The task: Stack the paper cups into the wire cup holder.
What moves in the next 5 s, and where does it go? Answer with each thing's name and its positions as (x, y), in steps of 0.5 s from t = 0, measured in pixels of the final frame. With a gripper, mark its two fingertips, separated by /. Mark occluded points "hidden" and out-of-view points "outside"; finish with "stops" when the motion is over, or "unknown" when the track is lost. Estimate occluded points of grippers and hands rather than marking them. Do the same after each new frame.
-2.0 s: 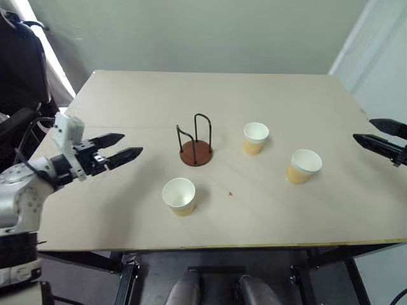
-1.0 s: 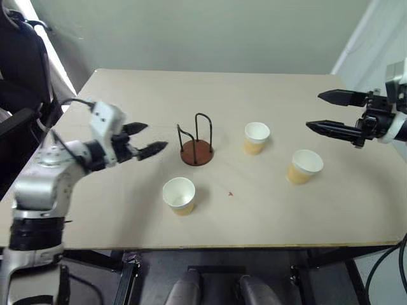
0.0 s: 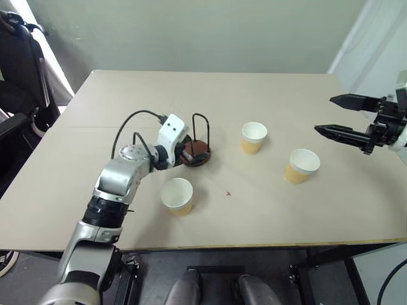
wire cup holder with wooden base: (193, 144) (195, 144) (207, 154) (226, 172) (235, 183) (234, 188) (233, 190) (232, 192) (230, 193) (227, 193) (227, 193)
left gripper: (192, 138)/(211, 154) (196, 144)/(201, 149) (208, 156)/(210, 158) (225, 174)/(227, 176) (234, 185)/(236, 187) (234, 189)/(235, 192) (229, 188)/(231, 197) (219, 181)/(221, 206) (199, 151)/(200, 187) (158, 136)/(164, 170) (159, 138)/(165, 175)
right gripper: (329, 100)/(314, 128) (334, 100)/(317, 128) (335, 100)/(319, 128) (337, 100)/(320, 128) (332, 111)/(321, 142) (320, 141)/(321, 177) (317, 151)/(321, 189) (319, 147)/(322, 185) (321, 148)/(321, 182) (308, 162)/(303, 189) (299, 168)/(295, 186)

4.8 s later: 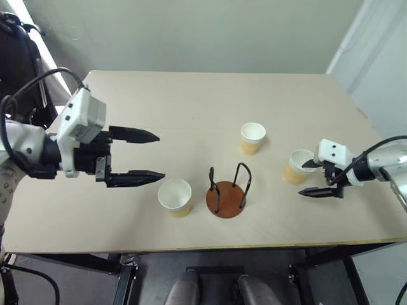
wire cup holder with wooden base: (227, 193) (226, 193) (225, 193) (224, 193) (223, 192) (222, 191) (221, 191) (221, 191) stops
yellow paper cup: (301, 166) (296, 170) (264, 157) (238, 149) (235, 161) (219, 187) (219, 187) stops
yellow paper cup: (252, 138) (251, 138) (250, 137) (248, 137) (248, 137) (247, 137) (247, 137) (247, 138) (238, 132) (226, 145) (225, 159)
yellow paper cup: (176, 198) (175, 198) (173, 198) (171, 198) (171, 197) (170, 197) (170, 197) stops
left gripper: (160, 139)/(166, 175) (157, 137)/(164, 173) (154, 140)/(161, 176) (152, 144)/(159, 179) (153, 147)/(161, 182) (151, 146)/(160, 180) (152, 148)/(160, 182) (152, 151)/(161, 185) (153, 152)/(162, 186) stops
right gripper: (301, 166)/(298, 193) (296, 170)/(291, 177) (271, 158)/(264, 168) (250, 151)/(242, 163) (245, 160)/(240, 174) (252, 103)/(248, 135) (250, 116)/(247, 138) (247, 130)/(245, 142) (244, 131)/(241, 139) (236, 144)/(232, 155) (232, 159)/(229, 169)

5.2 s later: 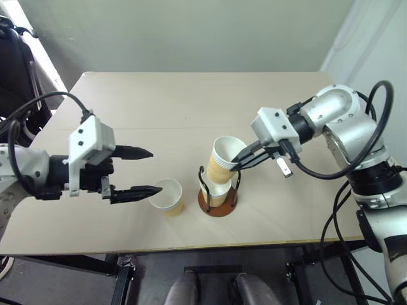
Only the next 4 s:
wire cup holder with wooden base: (218, 191) (218, 191) (219, 191) (222, 192) (224, 191) (225, 192) (228, 191) (229, 191) (225, 193)
yellow paper cup: (216, 187) (216, 187) (216, 188) (219, 188) (221, 188) (223, 188) (226, 187) (228, 187) (225, 189)
yellow paper cup: (226, 159) (216, 182) (216, 182) (220, 182) (222, 182) (224, 183) (226, 182) (229, 183) (225, 184)
yellow paper cup: (167, 198) (167, 198) (167, 197) (167, 188) (175, 154) (219, 148) (226, 159) (231, 177) (226, 179)
left gripper: (154, 155)/(163, 189) (159, 166)/(164, 200) (170, 191)/(168, 220) (172, 193)/(173, 201) (175, 157)/(178, 163) (217, 151)/(220, 160) (223, 161)/(226, 171) (234, 157)/(219, 184) (177, 115)/(179, 147)
right gripper: (231, 161)/(230, 170) (251, 149)/(263, 176) (308, 128)/(315, 160) (313, 127)/(319, 161) (318, 125)/(321, 160) (320, 128)/(320, 163) (321, 132)/(319, 167) (322, 132)/(320, 168) (328, 133)/(326, 164)

